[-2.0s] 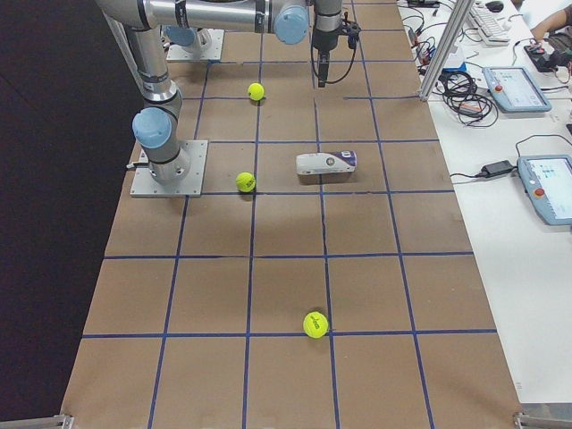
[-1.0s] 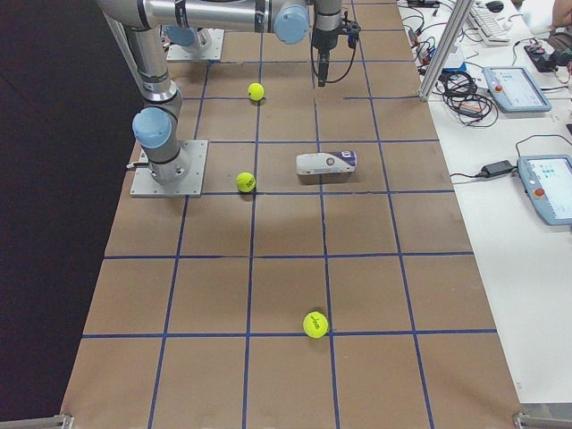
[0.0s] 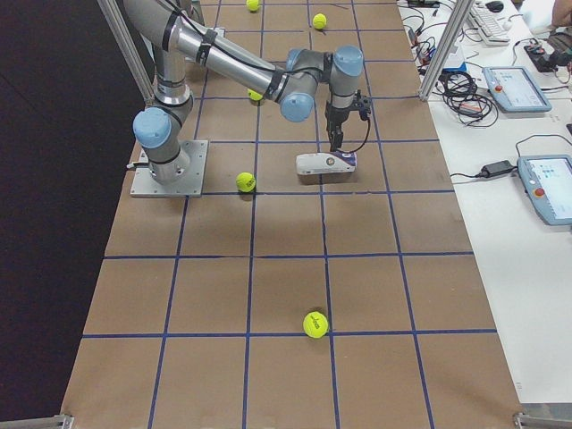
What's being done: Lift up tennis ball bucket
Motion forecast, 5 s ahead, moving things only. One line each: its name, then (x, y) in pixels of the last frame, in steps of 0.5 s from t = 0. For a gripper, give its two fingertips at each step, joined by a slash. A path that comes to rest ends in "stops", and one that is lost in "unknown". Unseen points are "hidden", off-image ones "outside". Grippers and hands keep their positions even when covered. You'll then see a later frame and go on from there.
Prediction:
white tennis ball can: (326, 163) (326, 163) (326, 163) (327, 162) (331, 157) (339, 133) (347, 100) (346, 94) (345, 88) stops
robot's right gripper: (329, 129)/(333, 148) (331, 144)/(334, 163) (328, 150)/(332, 169) (325, 155)/(328, 174) (325, 157)/(328, 171) (338, 131)/(345, 141) (343, 87)/(356, 90) (343, 82)/(357, 80) (338, 89)/(353, 86) (335, 93)/(352, 91) (333, 92)/(350, 89)

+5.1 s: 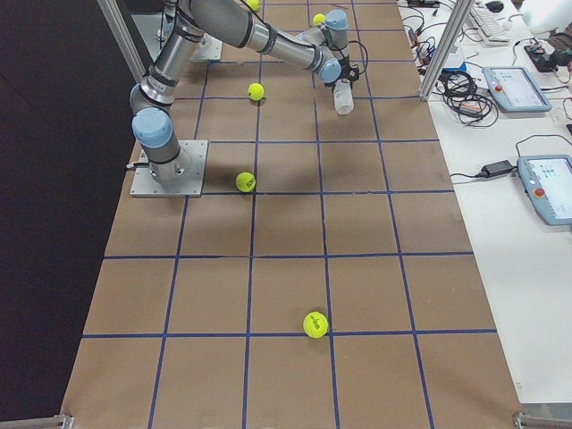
robot's left gripper: outside outside outside outside outside outside outside (321, 5)/(324, 12) (332, 40)/(335, 44) (336, 63)/(339, 64) (337, 74)/(340, 73)
robot's right gripper: (333, 92)/(350, 89) (333, 89)/(353, 85) (342, 76)/(364, 72) (353, 73)/(376, 74) (346, 68)/(366, 77) (328, 65)/(338, 82) (321, 63)/(325, 82) (321, 64)/(325, 83) stops

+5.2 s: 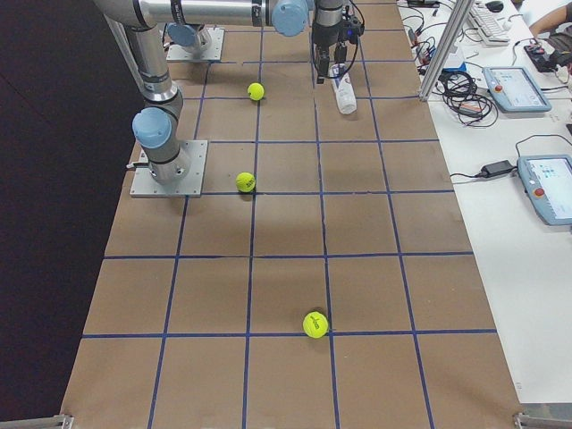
white tennis ball can: (343, 89) (346, 70) (348, 54) (347, 45) (345, 51) (342, 54) stops
robot's left gripper: (338, 73)/(340, 73) (343, 57)/(344, 56) (344, 34)/(344, 34) (341, 31)/(341, 32) (340, 44)/(340, 45) (341, 44)/(339, 49) (340, 22)/(337, 35) outside/(320, 12) outside/(309, 4) stops

